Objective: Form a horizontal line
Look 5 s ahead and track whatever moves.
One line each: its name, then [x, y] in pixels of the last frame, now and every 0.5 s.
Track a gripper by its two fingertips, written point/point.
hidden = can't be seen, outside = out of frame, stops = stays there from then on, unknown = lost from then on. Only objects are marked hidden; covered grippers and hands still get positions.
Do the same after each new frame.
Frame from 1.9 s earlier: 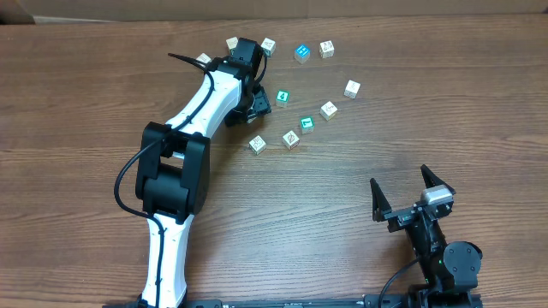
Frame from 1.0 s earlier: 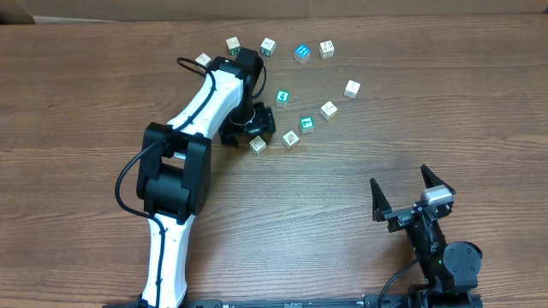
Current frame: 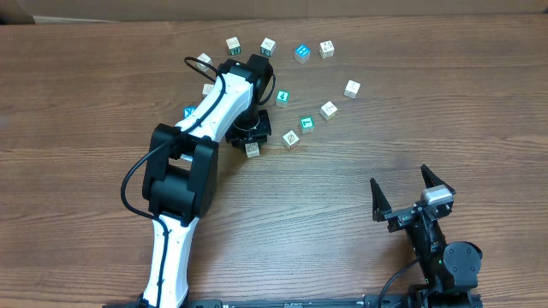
white wooden picture block: [252, 149] [243, 156] [236, 161] [236, 157] [236, 160] [234, 155] [231, 145] hidden hidden hidden hidden
robot's left gripper: [246, 148]/[257, 146] [238, 160]/[250, 160] [224, 171]/[237, 172] [230, 157]/[246, 158] [234, 164]/[242, 165] [232, 155]/[239, 156] [224, 153]/[232, 154] [225, 165]/[232, 165] [222, 171]/[230, 171] [222, 176]/[230, 176] [222, 179]/[229, 178]

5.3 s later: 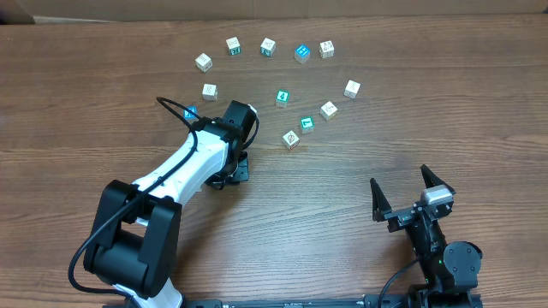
robot's left gripper: [221, 180]/[228, 179] [220, 182]/[227, 182] [220, 183]/[227, 182] [219, 185]/[226, 184] [219, 183]/[228, 183] [213, 182]/[236, 181] [212, 179]/[239, 178] [218, 176]/[235, 175] [216, 175]/[238, 175] stops

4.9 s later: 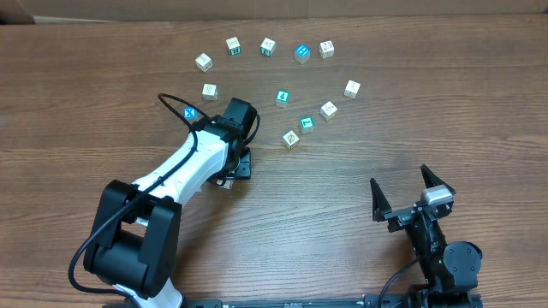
robot's left gripper: [216, 173]/[240, 172] [218, 170]/[240, 170] [217, 169]/[243, 168] [216, 169]/[244, 168] [219, 170]/[241, 169] [220, 170]/[241, 169] [220, 170]/[241, 169] [218, 175]/[238, 175] [220, 180]/[232, 180] [214, 177]/[226, 177] [212, 175]/[223, 175]

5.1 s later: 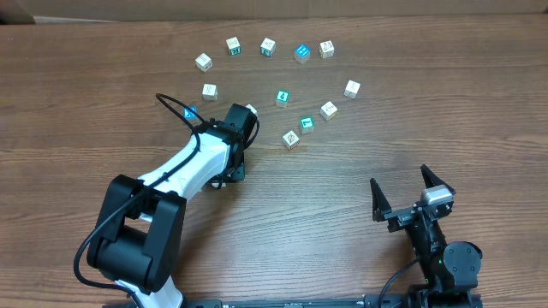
robot's left gripper: [212, 175]/[223, 175] [212, 175]/[222, 175] [208, 177]/[224, 178] [210, 163]/[230, 163] [220, 161]/[228, 161] [237, 159]/[237, 159] [244, 168]/[244, 168] [250, 172]/[250, 172] [251, 179]/[251, 179] [250, 183]/[250, 183] [247, 185]/[247, 185]

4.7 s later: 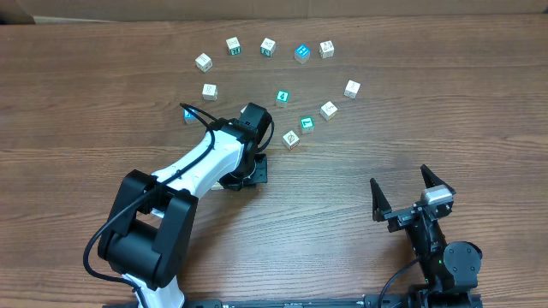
robot's left gripper: [249, 184]/[250, 184] [243, 183]/[244, 183] [233, 183]/[233, 183] [232, 182]/[233, 182] [233, 181]/[233, 181] [233, 180]/[233, 180] [234, 180]/[234, 180] [234, 180]/[234, 180] [234, 180]/[234, 180] [230, 180]/[230, 180] [229, 181]/[229, 181]

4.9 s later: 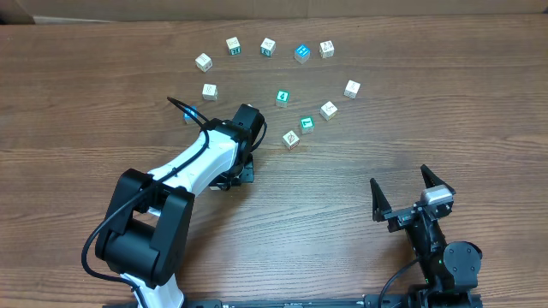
robot's left gripper: [229, 181]/[229, 181] [228, 181]/[228, 181] [225, 183]/[226, 183] [224, 183]/[224, 183] [223, 183]/[223, 183] [219, 184]/[219, 184] [218, 185]/[218, 185] [218, 185]/[218, 185] [219, 184]/[219, 184] [217, 167]/[219, 167] [166, 155]/[170, 154]

